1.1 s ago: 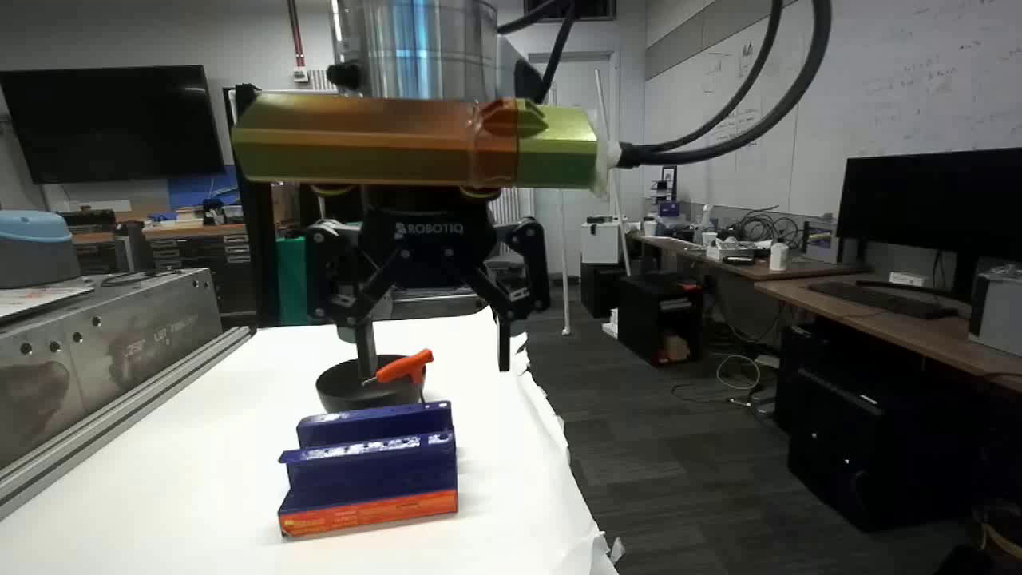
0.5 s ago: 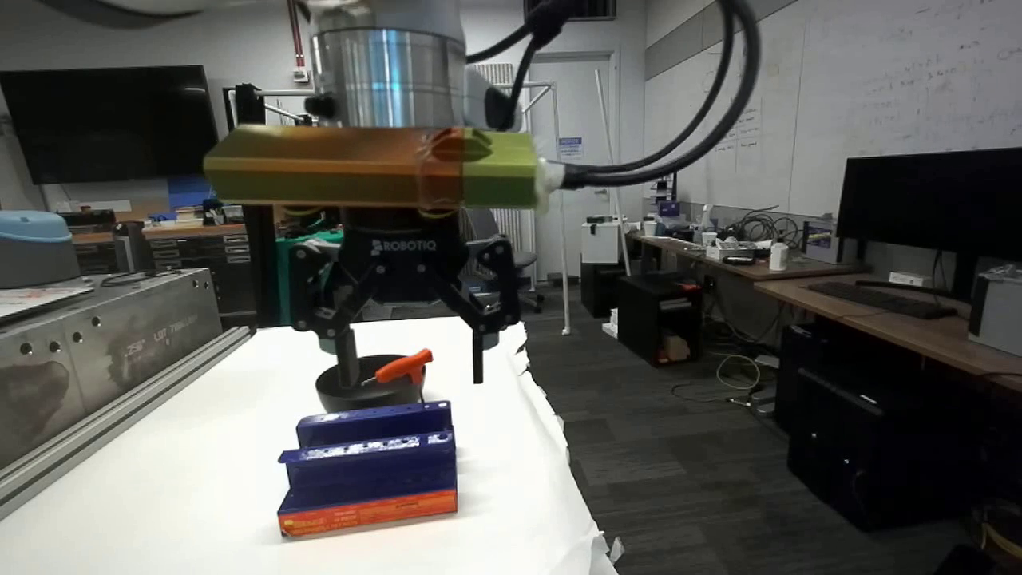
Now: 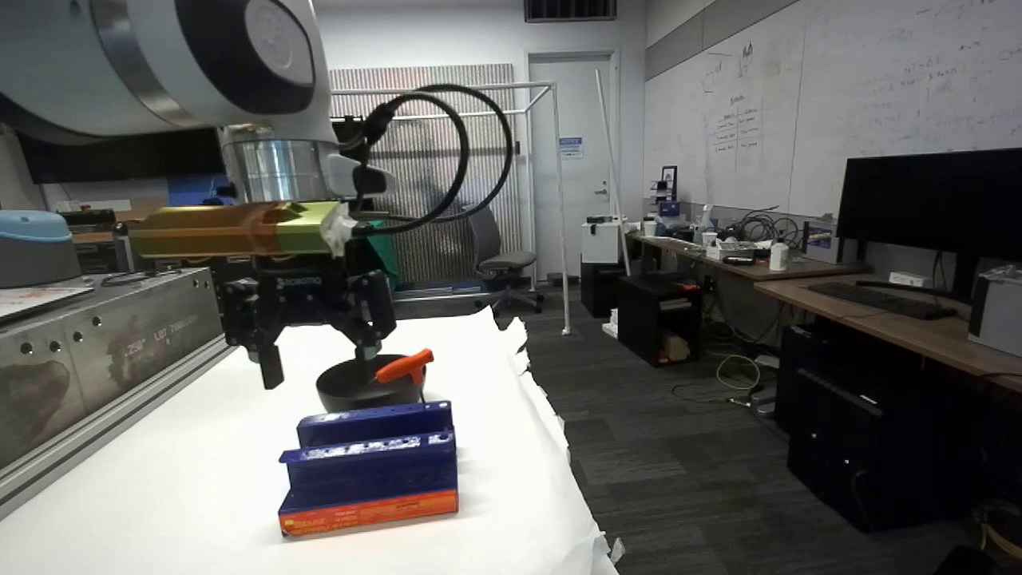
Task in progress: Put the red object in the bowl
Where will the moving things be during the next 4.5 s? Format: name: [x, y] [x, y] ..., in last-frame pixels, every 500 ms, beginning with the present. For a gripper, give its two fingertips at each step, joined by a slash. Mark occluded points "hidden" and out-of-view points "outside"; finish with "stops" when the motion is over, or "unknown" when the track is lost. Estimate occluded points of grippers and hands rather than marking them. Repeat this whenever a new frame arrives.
red T-handle hex key: [404, 374] [404, 374] [404, 374] [408, 377] [394, 356] [368, 347] [342, 338] [328, 368] [367, 397] [372, 400]
black bowl: [370, 385] [370, 385] [370, 385] [370, 385] [370, 385] [370, 385] [370, 385] [346, 380] [363, 384] [363, 385]
gripper: [364, 384]/[278, 387] [380, 378]/[316, 377] [425, 375]/[377, 376] [427, 376]/[411, 377] [414, 353]/[400, 355] [405, 267]/[392, 270] [361, 322]/[348, 321] [340, 361]/[327, 359] [376, 369]/[351, 363] [417, 384]/[362, 369]

